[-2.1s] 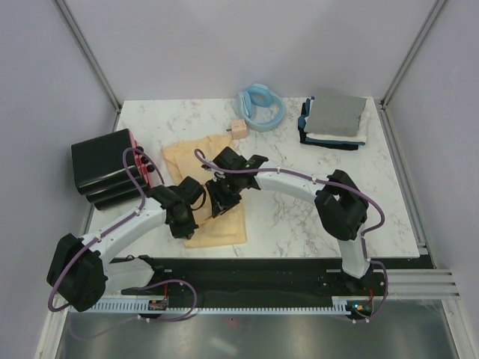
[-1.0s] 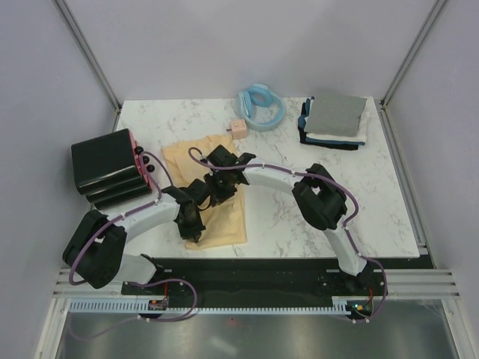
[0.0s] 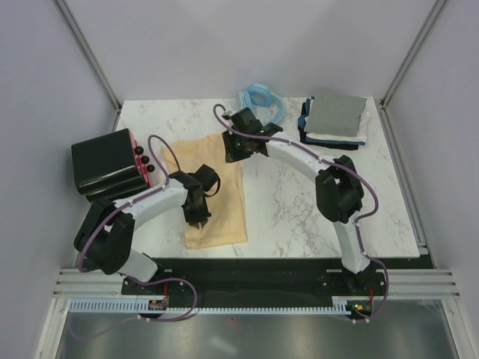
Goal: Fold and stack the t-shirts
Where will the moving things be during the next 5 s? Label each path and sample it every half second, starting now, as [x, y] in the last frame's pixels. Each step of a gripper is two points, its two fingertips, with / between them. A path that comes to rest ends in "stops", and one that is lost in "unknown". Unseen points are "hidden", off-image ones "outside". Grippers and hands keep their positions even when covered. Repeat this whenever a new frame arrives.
robot's left gripper: [199, 226]/[201, 226] [198, 184]/[200, 184] [196, 188]/[197, 188] [199, 170]/[200, 169] [204, 165]/[206, 165] [209, 163]/[211, 162] [198, 137]/[202, 135] [185, 172]/[191, 168] [188, 207]/[195, 203] [182, 229]/[190, 224] [179, 243]/[188, 237]
robot's right gripper: [227, 161]/[232, 159] [240, 176]/[246, 174] [229, 196]/[234, 194] [226, 227]/[231, 225] [226, 232]/[231, 231] [225, 235]/[230, 233] [213, 217]/[220, 214] [241, 163]/[255, 162] [246, 198]/[259, 197] [245, 224]/[258, 223] [239, 239]/[252, 238]

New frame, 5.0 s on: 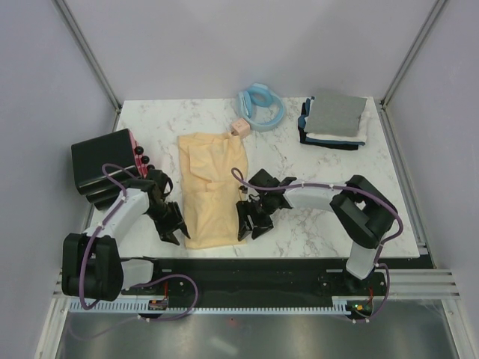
robot's left gripper: [179, 242]/[188, 237] [178, 244]/[187, 238] [176, 243]/[185, 237] [182, 239]/[189, 233] [181, 238]/[189, 232] [182, 242]/[191, 235] [183, 246]/[191, 239] [186, 250]/[194, 244] [188, 250]/[197, 244] [198, 246]/[199, 245] [198, 236]/[198, 236]
robot's right gripper: [239, 239]/[252, 238] [236, 239]/[248, 238] [232, 238]/[244, 238] [231, 238]/[243, 238] [232, 238]/[245, 237] [233, 238]/[245, 237] [233, 238]/[245, 237] [234, 238]/[246, 237] [234, 237]/[246, 237] [239, 237]/[243, 237] [243, 232]/[243, 232]

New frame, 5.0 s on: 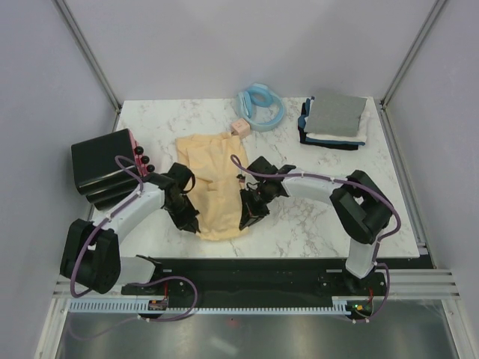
pale yellow t-shirt: [214, 185] [214, 168] [215, 163] stops
robot's left gripper: [198, 231]/[198, 231] [197, 204]/[197, 204] [191, 162]/[191, 162] [190, 148]/[190, 148] [186, 149]/[186, 149] [183, 142]/[183, 142] [176, 143]/[178, 141] [173, 135]/[174, 133] [198, 151]/[198, 151] [209, 162]/[209, 162] [213, 171]/[213, 171]
robot's right gripper: [242, 227]/[242, 227] [236, 194]/[236, 194] [231, 159]/[231, 159] [228, 148]/[228, 148] [218, 142]/[218, 142] [216, 139]/[224, 142] [218, 118]/[226, 123] [224, 97]/[230, 101] [220, 169]/[229, 169] [232, 167]/[240, 166] [239, 171]/[246, 170]

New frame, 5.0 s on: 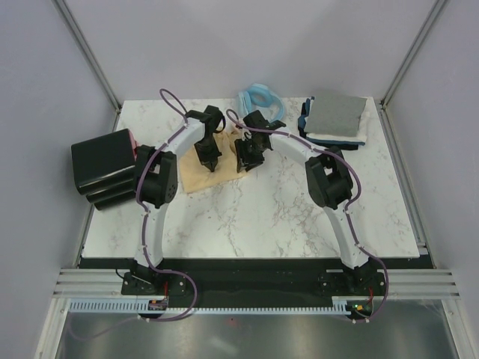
pale yellow t-shirt: [212, 161] [217, 178] [225, 199] [229, 209] [230, 208] [230, 207] [230, 208] [229, 208] [229, 210] stops
robot's left gripper: [213, 171]/[213, 171] [217, 185]/[217, 185] [225, 213]/[225, 213] [235, 219]/[235, 219] [215, 193]/[216, 193] [211, 198]/[211, 198] [209, 198]/[209, 198] [215, 199]/[215, 199] [214, 195]/[214, 195] [212, 195]/[212, 195] [208, 192]/[209, 192]
robot's right gripper: [239, 171]/[246, 170] [247, 183]/[249, 182] [264, 165]/[271, 164] [277, 190]/[287, 190] [264, 185]/[278, 185] [253, 174]/[264, 175] [255, 176]/[256, 176] [243, 179]/[245, 179] [234, 192]/[241, 192] [231, 196]/[241, 196] [228, 193]/[238, 194]

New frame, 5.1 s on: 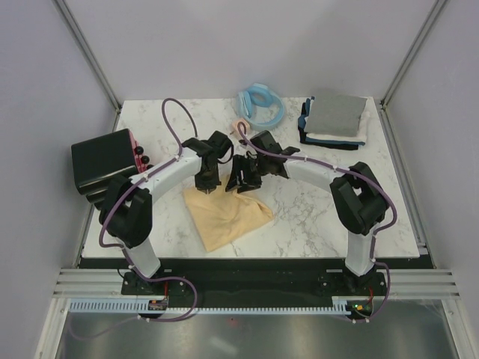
robot's left gripper: [208, 191]/[208, 191] [207, 190]/[207, 190] [205, 188]/[207, 188] [204, 183]/[207, 182] [215, 170]/[221, 170] [217, 177]/[224, 177] [219, 172]/[226, 172] [222, 175]/[229, 175] [224, 179]/[230, 179] [227, 181]/[227, 181] [225, 170]/[225, 170]
robot's right gripper: [227, 190]/[237, 191] [239, 171]/[250, 172] [253, 181]/[264, 182] [258, 184]/[271, 184] [255, 184]/[269, 184] [252, 181]/[265, 182] [249, 179]/[262, 180] [249, 179]/[262, 180] [248, 179]/[262, 180] [249, 179]/[260, 180] [253, 180]/[258, 181]

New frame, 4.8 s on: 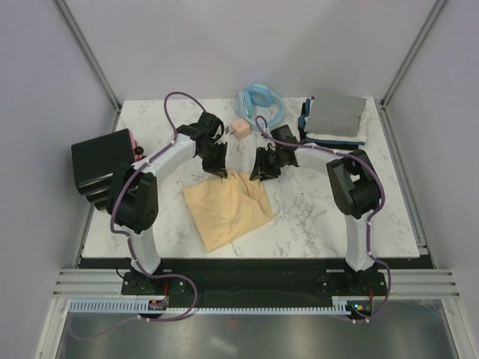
robot's left gripper: [226, 176]/[226, 176] [223, 176]/[223, 176] [221, 179]/[221, 179] [218, 180]/[218, 180] [218, 181]/[218, 181] [217, 184]/[217, 184] [217, 185]/[217, 185] [219, 185]/[219, 185] [224, 183]/[224, 183] [226, 178]/[226, 178] [230, 178]/[230, 178]
robot's right gripper: [251, 179]/[258, 180] [256, 185]/[261, 186] [252, 188]/[258, 188] [244, 190]/[252, 191] [239, 192]/[249, 193] [234, 193]/[245, 195] [231, 196]/[242, 201] [230, 194]/[239, 200] [232, 189]/[240, 196] [232, 187]/[239, 195] [246, 172]/[254, 178]

